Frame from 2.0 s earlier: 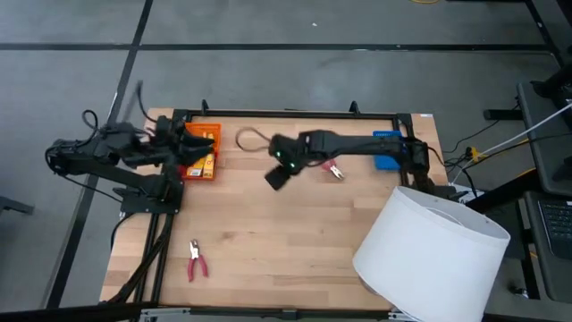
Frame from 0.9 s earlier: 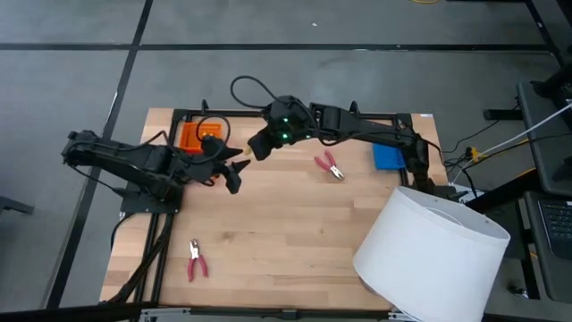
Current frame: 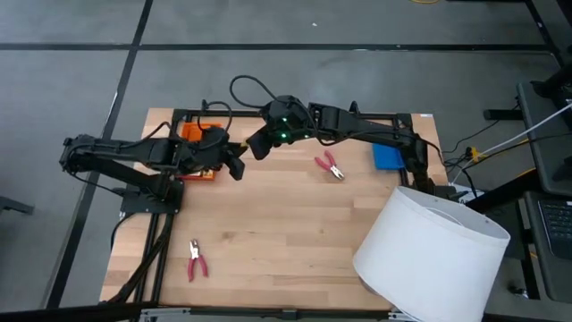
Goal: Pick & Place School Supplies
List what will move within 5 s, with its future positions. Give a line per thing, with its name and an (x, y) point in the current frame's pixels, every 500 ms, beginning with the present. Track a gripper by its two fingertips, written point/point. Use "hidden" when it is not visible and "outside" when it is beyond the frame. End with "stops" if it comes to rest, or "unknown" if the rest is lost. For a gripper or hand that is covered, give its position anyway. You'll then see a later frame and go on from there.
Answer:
small yellow battery: (245, 145) (231, 139) hidden (210, 140) (210, 140) (210, 140) (210, 140) (210, 140) (210, 140) hidden hidden
pink-handled pliers: (196, 260) (196, 260) (196, 260) (196, 260) (196, 260) (196, 260) (196, 260) (198, 260) (220, 237) (255, 181) (275, 148)
robot's left gripper: (245, 145)/(246, 146) (210, 140)/(212, 140) (200, 139)/(202, 139) (203, 136)/(205, 136) (215, 141)/(224, 142) (214, 202)/(214, 207) (195, 247)/(192, 256) (206, 257)/(201, 266) (223, 228)/(223, 230) (267, 161)/(267, 163) (279, 142)/(279, 143)
robot's right gripper: (247, 141)/(251, 138) (260, 147)/(270, 138) (270, 161)/(278, 151) (273, 162)/(281, 151) (279, 158)/(287, 147) (285, 167)/(290, 154) (286, 166)/(291, 152) (286, 166)/(292, 153) (282, 162)/(289, 149) (285, 142)/(289, 129) (273, 151)/(276, 136)

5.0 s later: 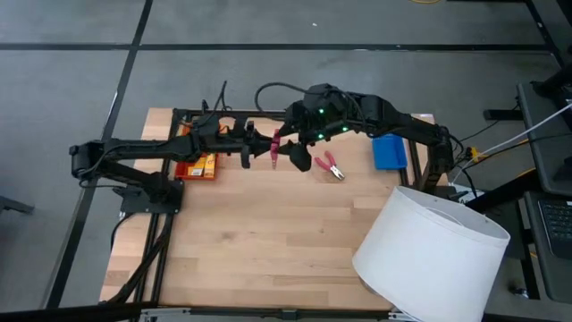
pink-handled pliers: (275, 148) (279, 140) hidden hidden (348, 129) (376, 137) (390, 143) (381, 143) stops
robot's left gripper: (279, 142)/(279, 143) (283, 133)/(283, 135) (283, 132)/(283, 135) (245, 99)/(251, 112) (238, 133)/(242, 140) (242, 142)/(245, 151) (244, 148)/(246, 156) (243, 152)/(245, 160) (242, 152)/(244, 161) (242, 159)/(244, 167) (241, 164)/(242, 172)
robot's right gripper: (273, 151)/(276, 136) (273, 150)/(275, 137) (274, 142)/(275, 140) (288, 133)/(289, 130) (331, 118)/(333, 117) (369, 126)/(371, 126) (382, 133)/(385, 133) (377, 130)/(389, 128) (343, 147)/(352, 144) (319, 172)/(327, 168) (317, 168)/(325, 163)

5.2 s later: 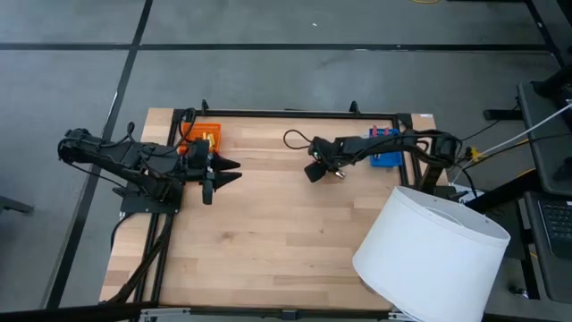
pink-handled pliers: (330, 165) (324, 167) hidden hidden (375, 144) (375, 142) (374, 138) stops
robot's left gripper: (241, 166)/(242, 174) (240, 164)/(242, 172) (241, 164)/(242, 171) (241, 165)/(242, 171) (241, 165)/(242, 171) (232, 152)/(236, 163) (250, 156)/(252, 166) (248, 159)/(249, 167) (236, 174)/(236, 181) (227, 167)/(228, 175) (228, 168)/(228, 175)
robot's right gripper: (317, 170)/(325, 165) (316, 164)/(317, 163) (363, 136)/(365, 136) (384, 132)/(386, 132) (384, 132)/(387, 132) (363, 132)/(375, 131) (363, 139)/(371, 137) (368, 142)/(374, 140) (378, 133)/(384, 129) (379, 133)/(385, 130) (386, 143)/(391, 138)

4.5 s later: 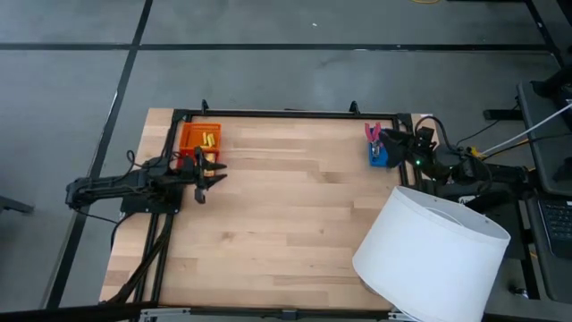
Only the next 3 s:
robot's right gripper: (379, 133)/(385, 130) (386, 143)/(391, 138) (366, 168)/(368, 160) (360, 190)/(359, 178) (360, 193)/(359, 183) stops

